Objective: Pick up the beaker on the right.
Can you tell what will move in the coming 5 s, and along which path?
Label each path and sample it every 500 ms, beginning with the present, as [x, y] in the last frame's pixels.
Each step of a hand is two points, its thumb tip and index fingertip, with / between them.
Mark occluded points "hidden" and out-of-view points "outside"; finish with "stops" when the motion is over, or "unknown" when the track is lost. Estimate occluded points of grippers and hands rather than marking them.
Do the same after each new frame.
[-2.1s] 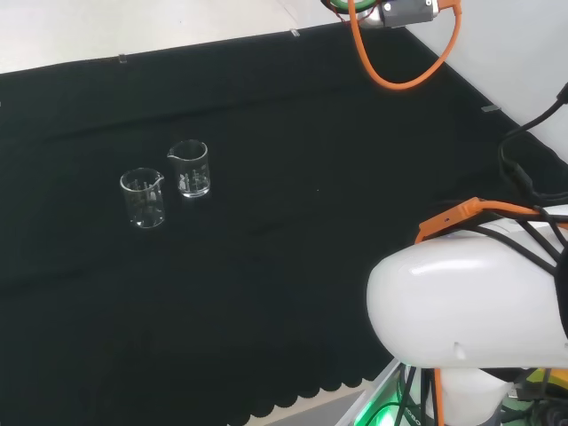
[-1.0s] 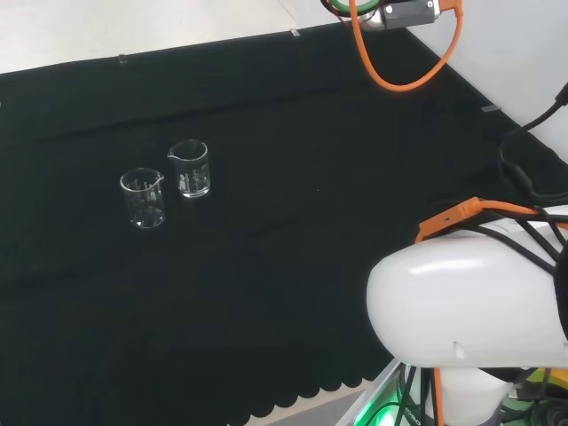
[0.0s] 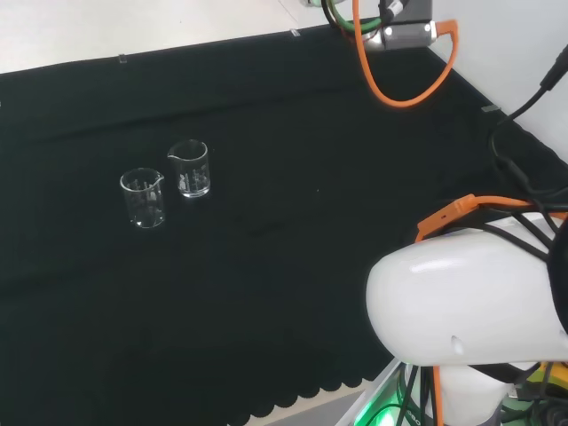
black and white robot hand: outside [304, 20]/[299, 16] [292, 39]/[302, 17] [288, 58]/[296, 37] [283, 71]/[290, 48] [268, 87]/[275, 64] [254, 112]/[259, 89] [245, 127]/[247, 103] [242, 144]/[238, 113] [235, 154]/[229, 120] [227, 156]/[221, 120]

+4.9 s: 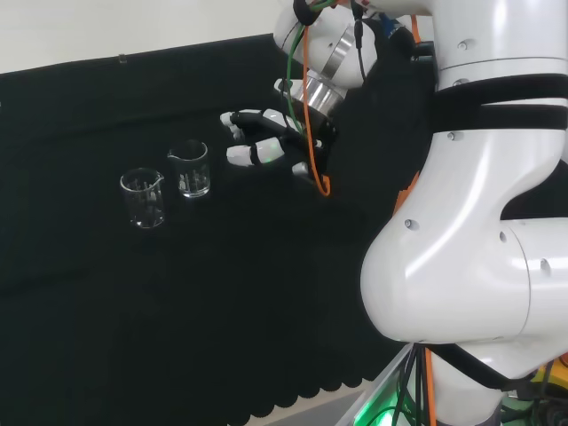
black and white robot hand: [229, 155]/[223, 119] [221, 160]/[215, 122] [213, 164]/[207, 126] [205, 168]/[199, 128] [199, 170]/[191, 130] [192, 173]/[185, 131] [187, 175]/[180, 133] [184, 177]/[177, 135] [182, 178]/[174, 137] stops

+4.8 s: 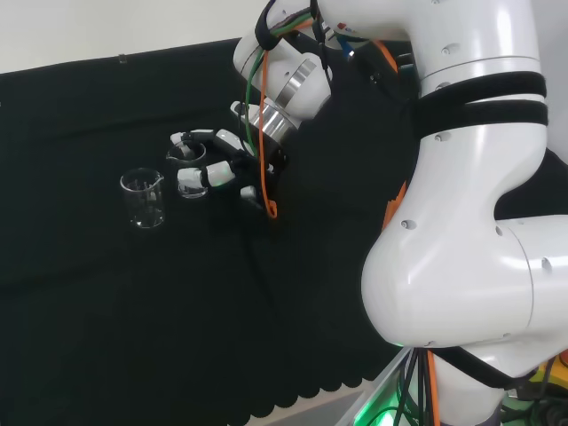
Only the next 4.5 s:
clear glass beaker: [189, 170] [189, 170] [189, 170] [189, 170] [189, 170] [189, 170] [191, 169] [193, 160] [196, 152] [199, 145]
black and white robot hand: [179, 178]/[173, 139] [181, 177]/[176, 139] [180, 176]/[175, 141] [180, 175]/[174, 142] [179, 174]/[174, 142] [178, 176]/[175, 146] [177, 176]/[178, 148] [180, 168]/[180, 139] [184, 160]/[181, 130] [186, 154]/[183, 123]

